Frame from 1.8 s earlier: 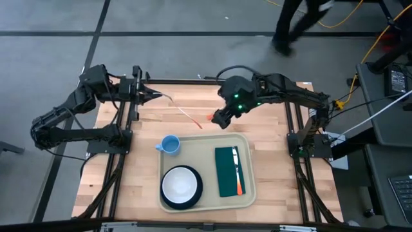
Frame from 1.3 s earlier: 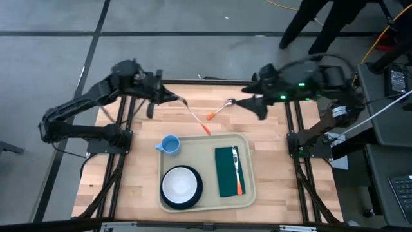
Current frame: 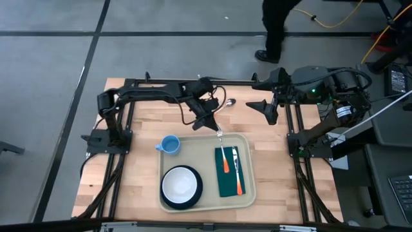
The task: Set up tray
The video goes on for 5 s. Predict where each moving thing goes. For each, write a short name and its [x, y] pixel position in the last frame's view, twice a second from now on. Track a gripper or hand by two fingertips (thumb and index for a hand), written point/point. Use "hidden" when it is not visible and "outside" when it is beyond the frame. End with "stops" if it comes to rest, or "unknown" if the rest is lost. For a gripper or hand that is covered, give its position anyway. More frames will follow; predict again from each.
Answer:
fork with orange handle: [223, 151] [224, 162] [230, 165] [230, 172] [230, 174] [231, 171] [229, 172] [229, 172] [229, 173] [228, 177] [228, 180]
hand on the left: outside [203, 11]/[210, 17] [125, 44]/[129, 49] [65, 79]/[73, 87] [19, 164]/[29, 171] outside outside outside outside outside outside
robot's left gripper: [217, 130]/[217, 130] [219, 141]/[219, 141] [227, 143]/[227, 143] [228, 153]/[228, 153] [226, 156]/[226, 156] [226, 151]/[226, 151] [225, 154]/[225, 154] [227, 155]/[227, 155] [225, 156]/[225, 156] [225, 159]/[225, 159] [227, 160]/[227, 160]

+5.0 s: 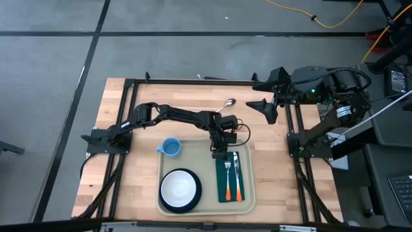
robot's left gripper: [227, 160]/[227, 160] [230, 159]/[229, 159] [228, 158]/[228, 158] [229, 157]/[229, 157] [228, 157]/[228, 158] [228, 158]/[228, 159] [228, 158]/[228, 159] [228, 158]/[228, 159] [228, 157]/[228, 160] [229, 155]/[228, 159] [229, 151]/[228, 155]

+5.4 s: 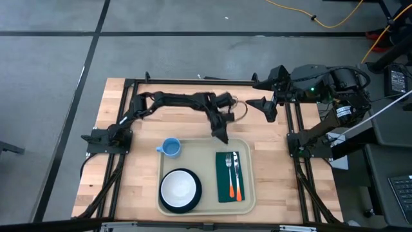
robot's left gripper: [228, 141]/[227, 144] [217, 96]/[215, 103] [179, 74]/[180, 84] [189, 85]/[191, 93] [193, 84]/[195, 93] [196, 90]/[198, 98] [204, 99]/[206, 106] [214, 96]/[216, 103] [217, 102]/[219, 108] [220, 104]/[222, 110] [218, 100]/[222, 108]
robot's right gripper: [246, 103]/[252, 88] [245, 96]/[254, 83] [228, 106]/[236, 92] [234, 99]/[244, 87] [237, 92]/[247, 80] [244, 98]/[254, 86] [244, 100]/[254, 89] [246, 93]/[257, 83] [255, 84]/[260, 74] [257, 86]/[264, 76] [256, 87]/[263, 76]

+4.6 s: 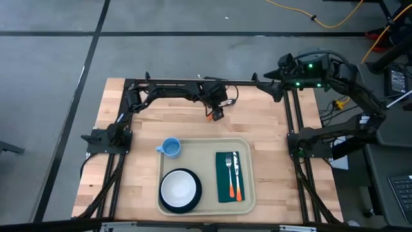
spoon with orange handle: [221, 109] [221, 109] [221, 109] [221, 109] [221, 109] [222, 107] [221, 89] [212, 70] [203, 73] [210, 78] [213, 81]
robot's left gripper: [221, 104]/[223, 111] [218, 102]/[222, 109] [221, 105]/[225, 112] [219, 105]/[222, 111] [219, 109]/[219, 110] [219, 111]/[219, 111] [220, 93]/[220, 93] [204, 72]/[204, 73] [193, 78]/[193, 78] [205, 82]/[205, 82] [207, 86]/[207, 86]
robot's right gripper: [256, 86]/[263, 76] [256, 87]/[263, 76] [256, 86]/[263, 77] [256, 86]/[263, 77] [256, 86]/[263, 76] [256, 86]/[263, 76] [256, 86]/[263, 76] [242, 86]/[248, 73] [245, 72]/[251, 53] [238, 79]/[243, 59] [240, 77]/[244, 60]

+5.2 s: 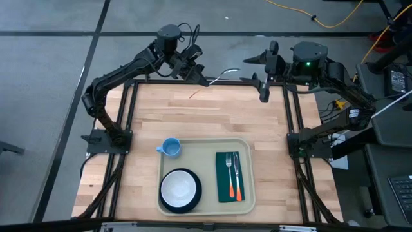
spoon with orange handle: [214, 81] [220, 84] [220, 84] [221, 83] [223, 101] [228, 133] [227, 152] [224, 163] [221, 172] [221, 179] [223, 181]
robot's left gripper: [208, 86]/[207, 86] [214, 89]/[213, 89] [214, 91]/[214, 91] [214, 88]/[214, 88] [200, 72]/[196, 72] [157, 44]/[156, 50] [141, 49]/[142, 55] [146, 51]/[147, 57] stops
robot's right gripper: [239, 78]/[243, 61] [239, 80]/[242, 63] [239, 79]/[242, 65] [240, 73]/[240, 72] [240, 81]/[240, 81] [236, 111]/[236, 110] [230, 139]/[230, 138] [223, 150]/[223, 150] [224, 153]/[224, 153] [224, 161]/[224, 161] [224, 158]/[224, 157]

